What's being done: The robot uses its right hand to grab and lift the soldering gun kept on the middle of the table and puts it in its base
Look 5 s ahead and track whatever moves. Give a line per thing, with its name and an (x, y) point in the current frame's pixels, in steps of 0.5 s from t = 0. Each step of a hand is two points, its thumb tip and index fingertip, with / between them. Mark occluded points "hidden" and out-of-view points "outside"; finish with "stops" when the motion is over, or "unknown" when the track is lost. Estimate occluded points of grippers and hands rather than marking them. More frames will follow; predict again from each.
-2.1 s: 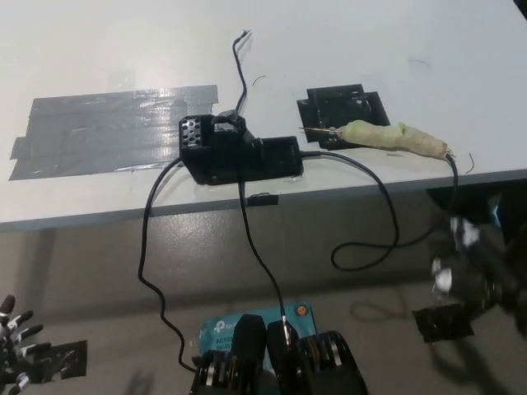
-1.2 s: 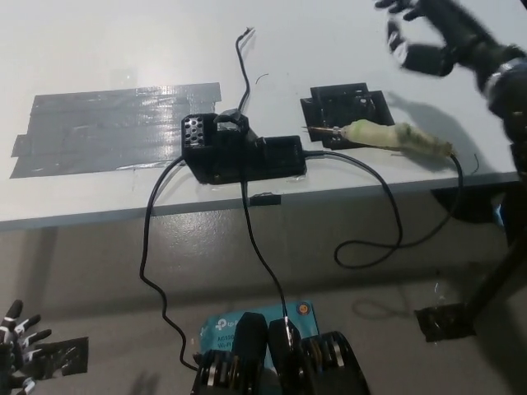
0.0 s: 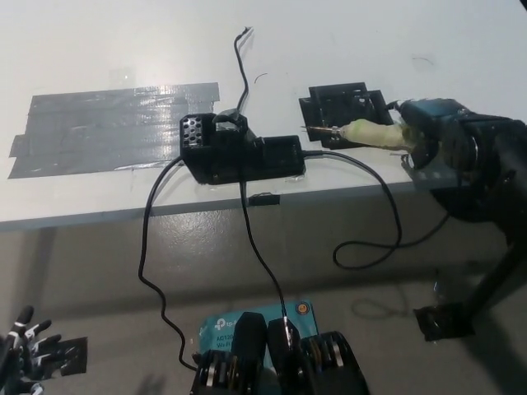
soldering iron with yellow-green taped handle: (385, 137) (385, 137) (385, 138) (384, 139) (389, 138) (385, 139) (381, 141) (384, 145) (393, 148) (392, 125) (381, 67)
left robot hand: (28, 393)/(29, 308) (33, 393)/(35, 309) (37, 393)/(40, 306) (45, 393)/(53, 305) (54, 393)/(66, 309) (65, 393)/(81, 314) (67, 393)/(84, 315) (64, 393)/(83, 320) (60, 393)/(82, 324) stops
right robot hand: (406, 161)/(387, 107) (389, 165)/(394, 118) (388, 165)/(394, 127) (393, 160)/(391, 128) (408, 157)/(399, 121) (403, 160)/(394, 128) (399, 160)/(392, 130) (405, 167)/(397, 136) (415, 171)/(405, 139) (413, 147)/(404, 116) (403, 88)/(394, 57)

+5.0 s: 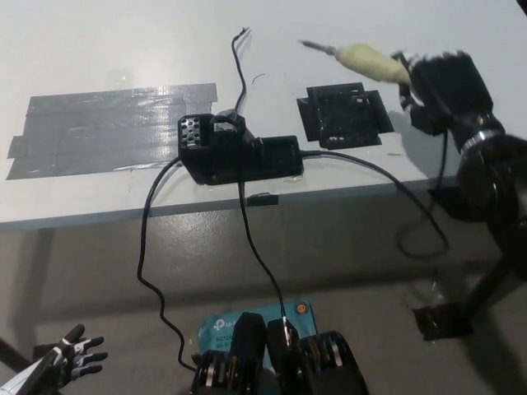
soldering iron with yellow-green taped handle: (381, 67) (329, 68) (333, 93) (326, 99) (319, 100) (319, 106) (312, 106) (300, 101) (301, 107) (296, 111) (289, 113)
left robot hand: (59, 393)/(82, 327) (60, 393)/(82, 326) (60, 393)/(82, 324) (61, 393)/(83, 323) (63, 393)/(85, 321) (64, 393)/(86, 319) (67, 393)/(90, 316) (69, 393)/(97, 313) (70, 393)/(103, 311) (70, 392)/(107, 308) (73, 389)/(115, 305)
right robot hand: (403, 88)/(394, 57) (361, 88)/(338, 55) (367, 105)/(341, 78) (361, 110)/(332, 84) (356, 110)/(327, 84) (355, 116)/(327, 89) (348, 115)/(317, 89) (340, 109)/(303, 83) (341, 117)/(306, 92) (335, 120)/(299, 96) (330, 121)/(291, 98)

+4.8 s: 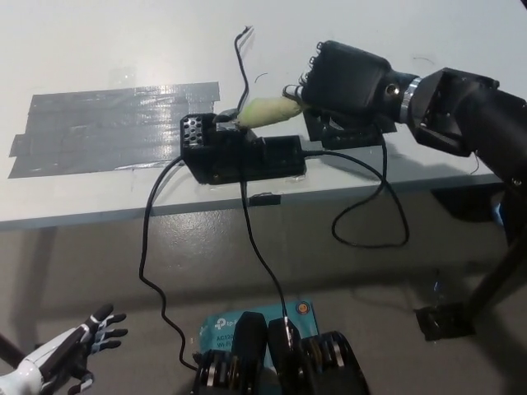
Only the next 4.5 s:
soldering iron with yellow-green taped handle: (283, 109) (298, 120) (282, 114) (283, 114) (272, 109) (263, 104) (260, 98) (276, 102) stops
left robot hand: (71, 391)/(110, 306) (77, 386)/(121, 303) (82, 384)/(127, 301) (83, 384)/(130, 302) (86, 387)/(134, 306) (89, 390)/(138, 309) (93, 393)/(143, 313) (94, 393)/(144, 316) (94, 393)/(144, 321) (94, 393)/(144, 323)
right robot hand: (323, 116)/(284, 92) (341, 129)/(302, 106) (321, 121)/(287, 98) (322, 121)/(287, 98) (309, 112)/(276, 90) (297, 104)/(263, 79) (282, 106)/(245, 71) (278, 150)/(221, 103) (267, 146)/(212, 89) (270, 113)/(207, 49)

